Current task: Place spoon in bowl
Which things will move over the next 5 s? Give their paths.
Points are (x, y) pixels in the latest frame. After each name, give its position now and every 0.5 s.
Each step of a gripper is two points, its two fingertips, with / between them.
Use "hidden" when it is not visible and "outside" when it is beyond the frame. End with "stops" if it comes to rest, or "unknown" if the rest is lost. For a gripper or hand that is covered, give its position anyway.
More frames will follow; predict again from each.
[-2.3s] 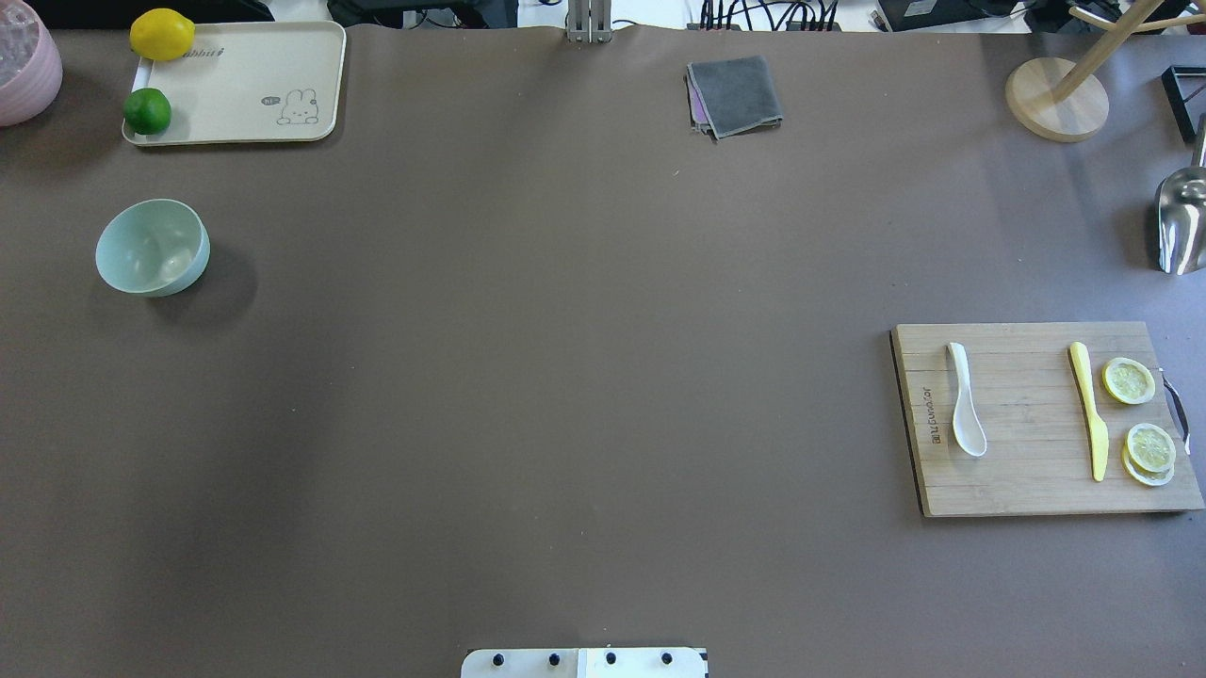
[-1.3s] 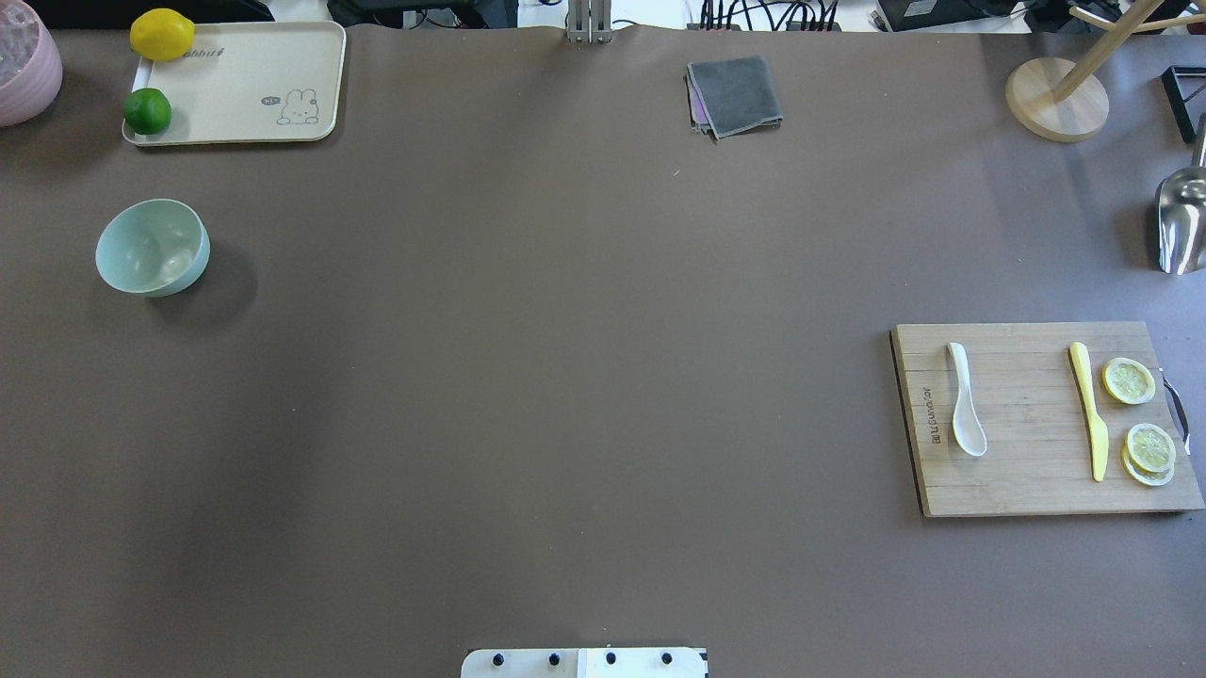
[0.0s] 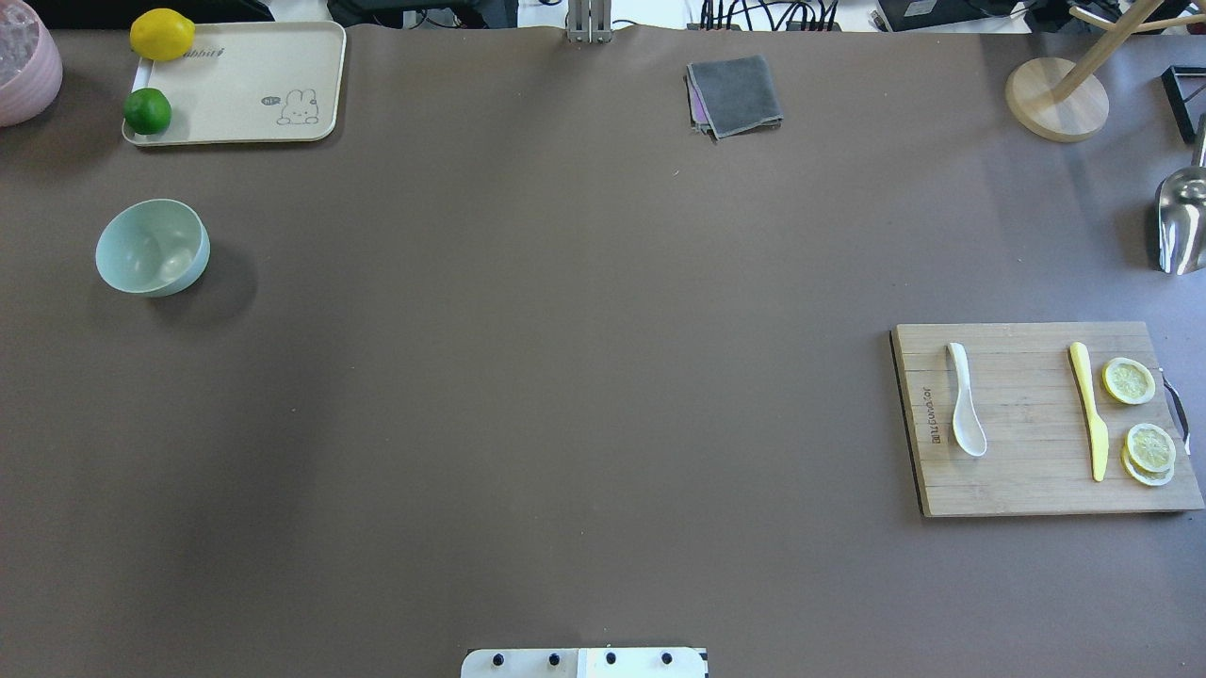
light green bowl: (153, 249) (153, 249) (153, 249) (153, 249) (153, 249) (153, 249) (158, 245) (219, 196) (377, 128) (523, 208) (580, 290)
robot's left gripper: outside outside outside outside/(56, 203) (46, 220)/(107, 225) (74, 247)/(131, 252) (101, 255)/(121, 257) (159, 208)/(161, 207) (324, 153)/(327, 151) (479, 234)/(482, 233) (525, 297)/(528, 296)

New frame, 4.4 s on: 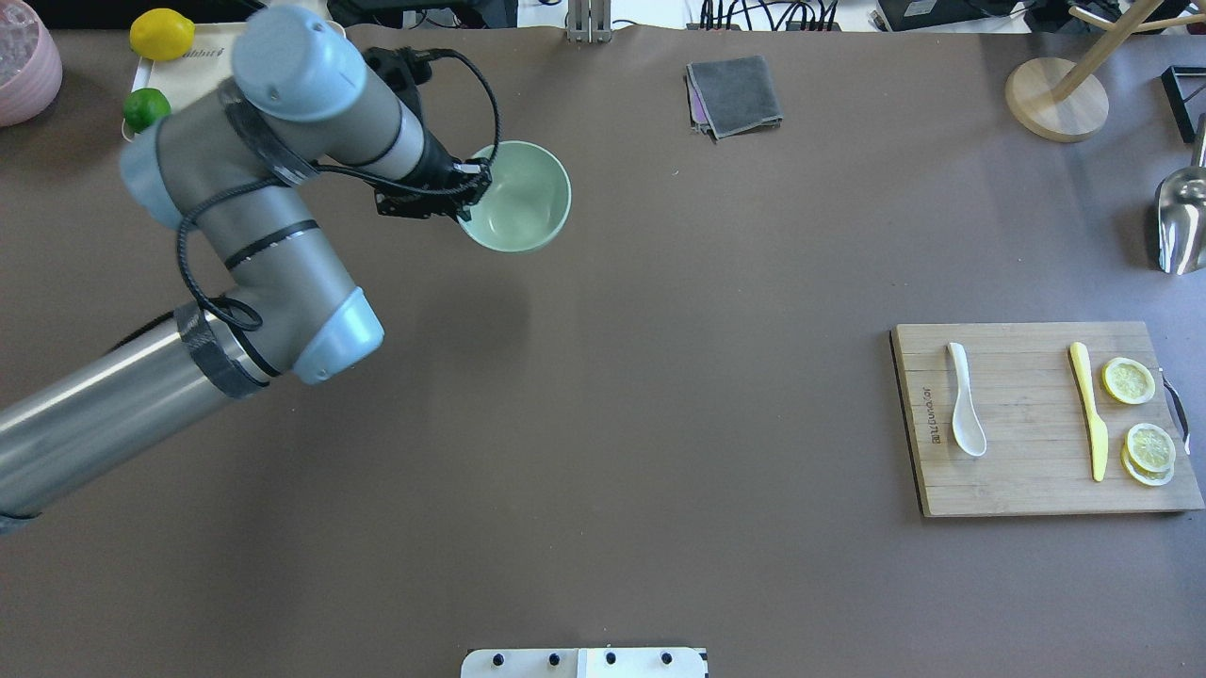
light green bowl: (514, 196) (572, 278) (582, 293) stops
white spoon: (967, 403) (967, 403) (967, 403) (967, 403) (967, 403) (967, 403) (967, 403) (967, 403) (965, 399) (937, 370) (778, 260)
robot's left gripper: (465, 219)/(468, 218) (521, 292)/(524, 292) (527, 303)/(544, 300) (441, 212)/(508, 208) (291, 123)/(364, 123) (208, 87)/(282, 83) stops
robot's right gripper: outside outside outside outside (1103, 239)/(1165, 244) (997, 292)/(1061, 295) (938, 350)/(1002, 354) (928, 379)/(979, 381) (940, 383)/(952, 383) (920, 354)/(932, 355) (769, 241)/(781, 244)

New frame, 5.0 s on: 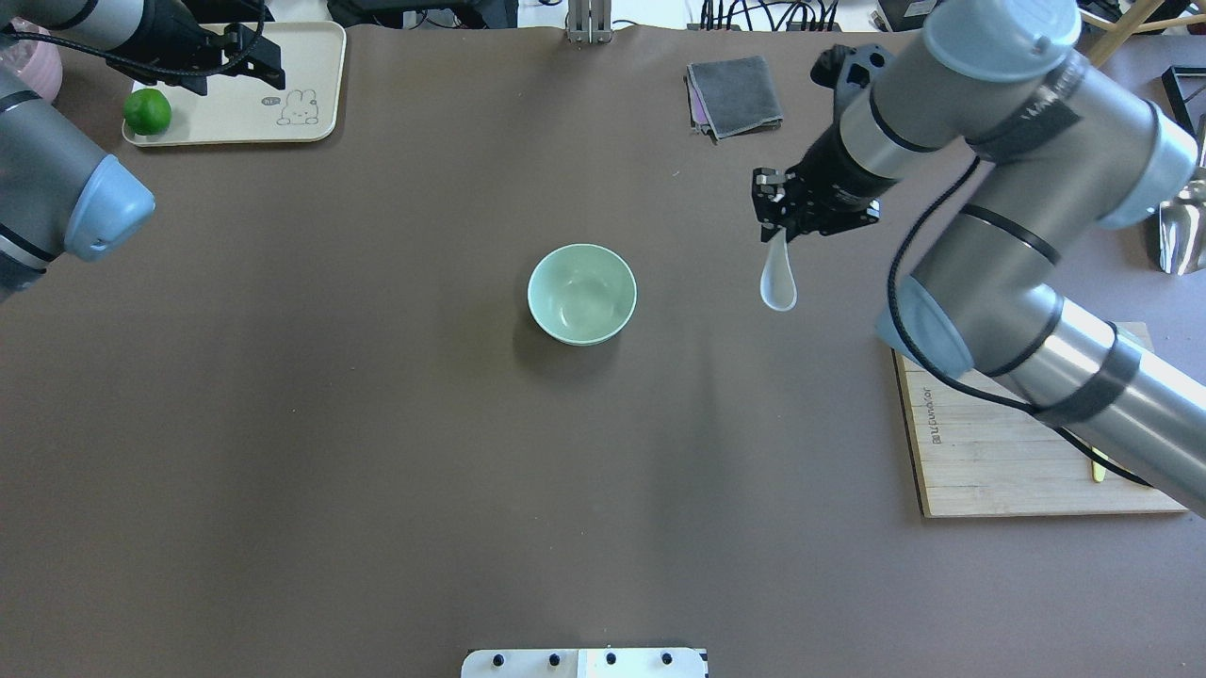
white spoon: (778, 260) (662, 216) (591, 216) (571, 241) (574, 257) (577, 274) stops
robot's left gripper: (206, 84)/(279, 80) (200, 86)/(272, 81) (181, 78)/(253, 71) (153, 66)/(224, 55) (155, 52)/(226, 40) (162, 40)/(234, 29) outside outside outside/(33, 17) outside outside
robot's right gripper: (769, 241)/(781, 244) (653, 165)/(665, 168) (581, 190)/(593, 193) (568, 210)/(580, 212) (576, 235)/(588, 236) (549, 209)/(608, 218) (678, 155)/(745, 151) (825, 132)/(893, 132) (988, 120)/(1066, 122) (1168, 178)/outside outside

